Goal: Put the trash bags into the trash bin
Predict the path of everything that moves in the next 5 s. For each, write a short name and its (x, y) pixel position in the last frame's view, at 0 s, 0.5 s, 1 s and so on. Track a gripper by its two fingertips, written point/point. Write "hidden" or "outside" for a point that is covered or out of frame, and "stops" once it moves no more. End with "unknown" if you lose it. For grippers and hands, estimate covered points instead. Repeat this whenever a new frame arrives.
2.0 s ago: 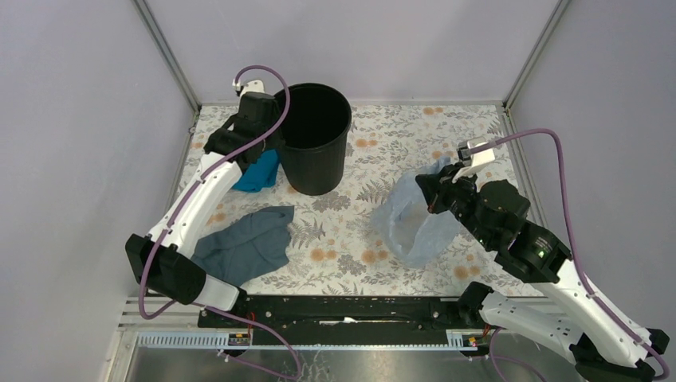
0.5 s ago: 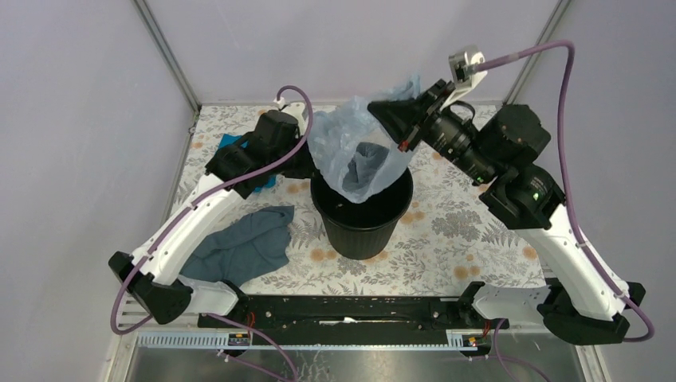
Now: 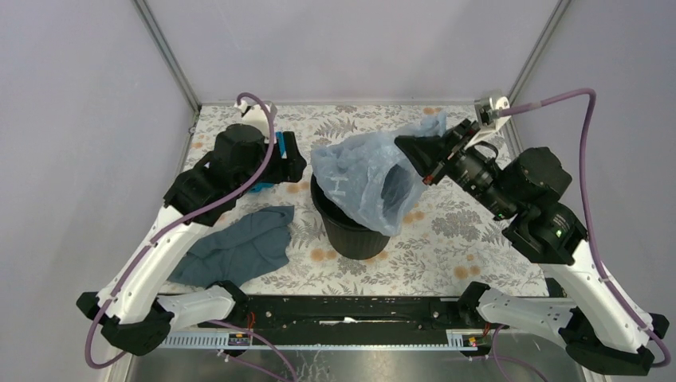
light blue plastic trash bag: (370, 176) (364, 191) (356, 198) (348, 204) (357, 198) (362, 192) (360, 190) (358, 187) (357, 182) stops
robot's left gripper: (278, 161)/(305, 162) (335, 127)/(360, 133) (367, 144)/(389, 150) (402, 152)/(413, 158) (374, 170)/(384, 173) (334, 137)/(360, 142) (325, 163)/(346, 174) (340, 165)/(342, 166) (335, 166)/(342, 167) (316, 168)/(319, 168) (325, 162)/(327, 161)
robot's right gripper: (397, 136)/(397, 136) (375, 161)/(375, 161) (332, 183)/(332, 183) (332, 188)/(332, 188) (356, 172)/(356, 172) (370, 166)/(370, 166) (344, 154)/(344, 154) (343, 161)/(361, 156) (360, 164)/(375, 159) (398, 187)/(398, 187) (379, 179)/(379, 179)

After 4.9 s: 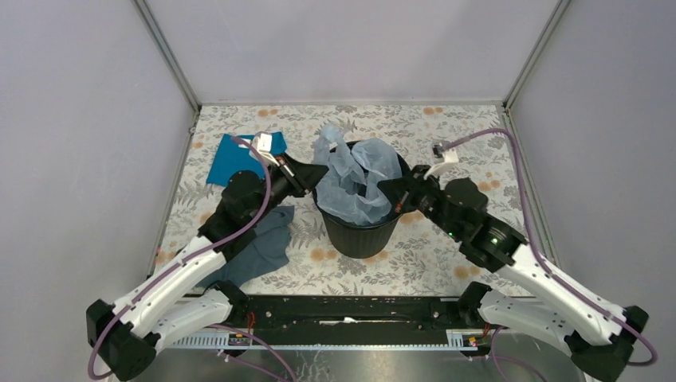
light blue plastic trash bag: (357, 179) (357, 180) (357, 181) (357, 182) (354, 184) (351, 190) stops
robot's left gripper: (325, 166)/(326, 165) (315, 172)/(322, 171) (304, 164)/(332, 162) (324, 148)/(348, 152) (301, 163)/(303, 163) (303, 195)/(304, 194) (296, 199)/(296, 199) (301, 207)/(303, 207) (301, 219)/(301, 219) stops
robot's right gripper: (380, 182)/(380, 182) (396, 183)/(396, 183) (381, 196)/(381, 196) (386, 195)/(386, 195) (394, 202)/(394, 202) (414, 217)/(414, 217) (419, 221)/(419, 221) (401, 227)/(417, 228) (401, 230)/(409, 234) (394, 231)/(403, 231) (405, 217)/(416, 216)

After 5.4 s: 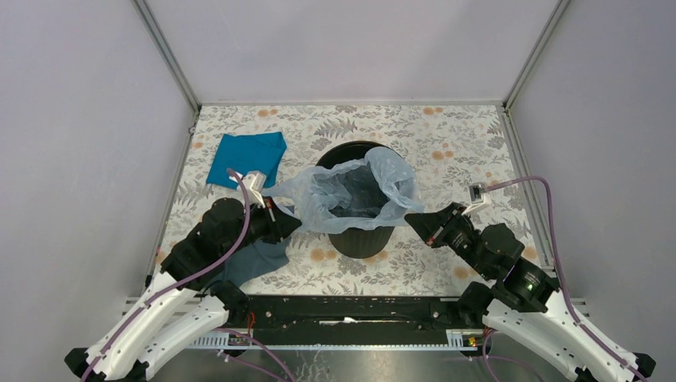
robot's left gripper: (300, 221)/(300, 221) (299, 220)/(299, 220) (289, 215)/(307, 212) (261, 205)/(289, 201) (276, 184)/(306, 185) (273, 174)/(305, 175) (270, 167)/(298, 167) (283, 166)/(304, 167) (290, 173)/(301, 174) (299, 172)/(299, 172) (280, 173)/(290, 171)
robot's right gripper: (406, 215)/(406, 215) (412, 227)/(412, 227) (407, 223)/(429, 219) (395, 211)/(424, 197) (375, 201)/(408, 183) (392, 187)/(413, 176) (404, 174)/(412, 170) (405, 163)/(405, 163) (399, 157)/(399, 157) (402, 147)/(402, 147) (402, 149)/(403, 149)

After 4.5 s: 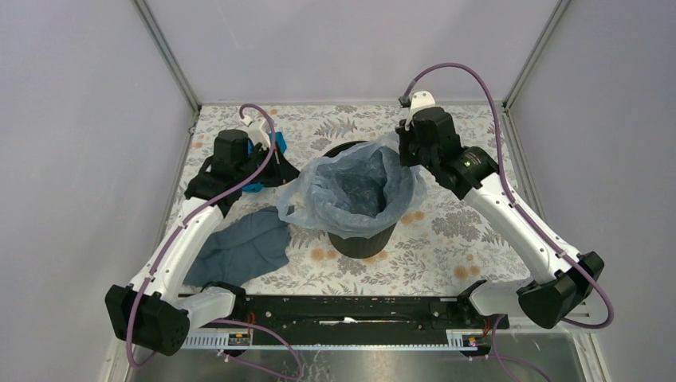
light blue plastic trash bag: (354, 188) (352, 189) (352, 189) (354, 189) (355, 189) (354, 195) (356, 200) (354, 202) (352, 203) (353, 204) (358, 206)
robot's left gripper: (300, 172)/(300, 172) (282, 173)/(290, 171) (269, 173)/(295, 175) (298, 185)/(300, 185) (299, 178)/(299, 178) (302, 192)/(302, 192) (302, 192)/(302, 192) (313, 200)/(313, 200) (322, 203)/(322, 203) (313, 206)/(319, 204) (317, 209)/(324, 207)
robot's right gripper: (402, 147)/(402, 147) (402, 149)/(403, 149) (399, 148)/(400, 148) (398, 148)/(399, 148) (397, 145)/(399, 145) (394, 154)/(400, 153) (407, 172)/(434, 170) (402, 203)/(406, 203) (393, 211)/(400, 212) (421, 177)/(453, 179) (340, 189)/(367, 173)

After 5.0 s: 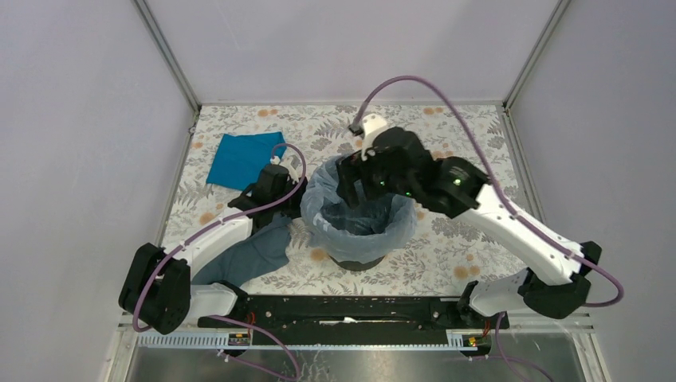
robot's left gripper: (317, 209)/(324, 208) (318, 209)/(325, 207) (317, 210)/(324, 208) (317, 210)/(325, 208) (319, 211)/(326, 209) (318, 211)/(326, 209) (290, 201)/(309, 197) (275, 198)/(298, 193) (274, 198)/(298, 194) (272, 190)/(296, 186) (244, 146)/(276, 146)
robot's right gripper: (339, 190)/(367, 174) (334, 211)/(357, 199) (343, 201)/(373, 188) (342, 213)/(368, 200) (348, 225)/(368, 214) (346, 224)/(373, 210) (350, 209)/(379, 196) (339, 214)/(367, 201) (338, 206)/(362, 196) (344, 194)/(374, 182) (414, 173)/(445, 157)

